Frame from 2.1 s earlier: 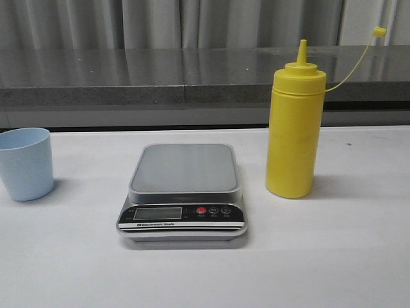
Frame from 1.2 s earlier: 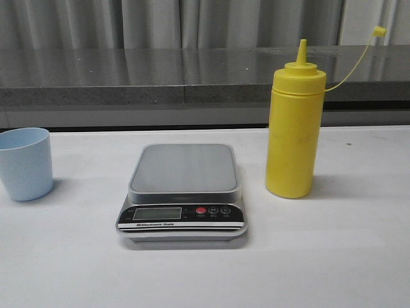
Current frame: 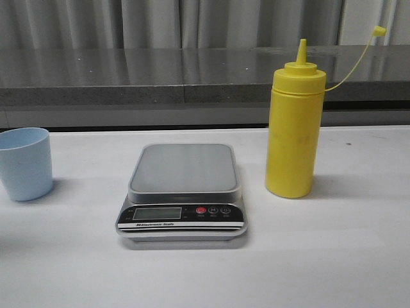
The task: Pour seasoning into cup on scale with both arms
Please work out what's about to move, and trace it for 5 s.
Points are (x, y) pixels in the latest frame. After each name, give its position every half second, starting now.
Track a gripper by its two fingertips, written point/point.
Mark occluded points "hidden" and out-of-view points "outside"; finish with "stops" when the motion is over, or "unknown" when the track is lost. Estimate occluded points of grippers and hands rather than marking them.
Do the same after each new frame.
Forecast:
light blue cup: (26, 164) (26, 164) (26, 164) (30, 156) (85, 122) (151, 82) (168, 125) (172, 136) stops
robot's left gripper: outside outside outside outside (9, 65)/(11, 65) (95, 35)/(97, 35) (125, 81)/(126, 81) (126, 90)/(128, 90) (121, 90)/(131, 90) (111, 85)/(143, 86) outside

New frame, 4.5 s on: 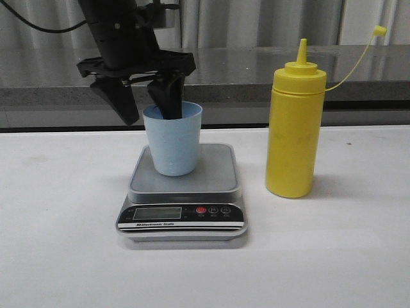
robot's left gripper: (111, 85)/(143, 86) outside outside stops
robot's right gripper: outside outside outside outside outside outside outside outside outside (344, 119)/(387, 112) (308, 132)/(348, 125)

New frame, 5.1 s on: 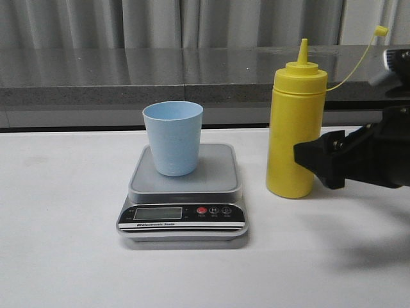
yellow squeeze bottle: (295, 128) (295, 128) (295, 127) (296, 122) (286, 101) (276, 81) (271, 79) (264, 87) (254, 75) (258, 64) (273, 94)
robot's right gripper: (306, 139)/(346, 133) (292, 132)/(330, 126) (278, 99)/(315, 93) (280, 100)/(310, 95) (267, 94)/(294, 83) (252, 71)/(272, 43) (248, 88)/(255, 52) (239, 100)/(235, 64) (233, 92)/(223, 56) (237, 83)/(224, 47) (242, 101)/(251, 65)

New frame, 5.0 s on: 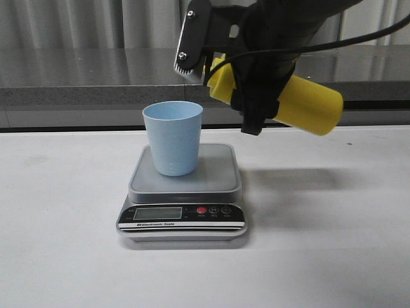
yellow squeeze bottle: (273, 94) (303, 53) (340, 44) (324, 38) (323, 56) (319, 85) (304, 120) (305, 124) (305, 128) (305, 131) (308, 131)
robot's right gripper: (242, 101)/(251, 65) (269, 29)/(304, 10) (302, 12)/(340, 2) (292, 2)/outside (307, 19)/(339, 15) (297, 60)/(327, 53) (284, 97)/(311, 91) (283, 101)/(311, 95) (282, 102)/(310, 95) (283, 110)/(313, 103) (297, 113)/(329, 106)

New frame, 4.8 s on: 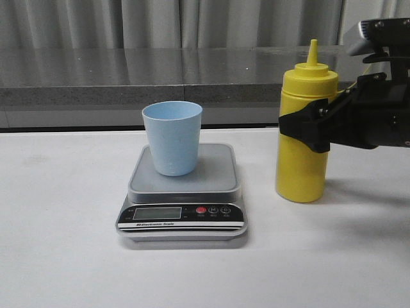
robot's right gripper: (289, 112)/(319, 105) (312, 113)/(346, 107) (350, 111)/(389, 104) outside outside stops

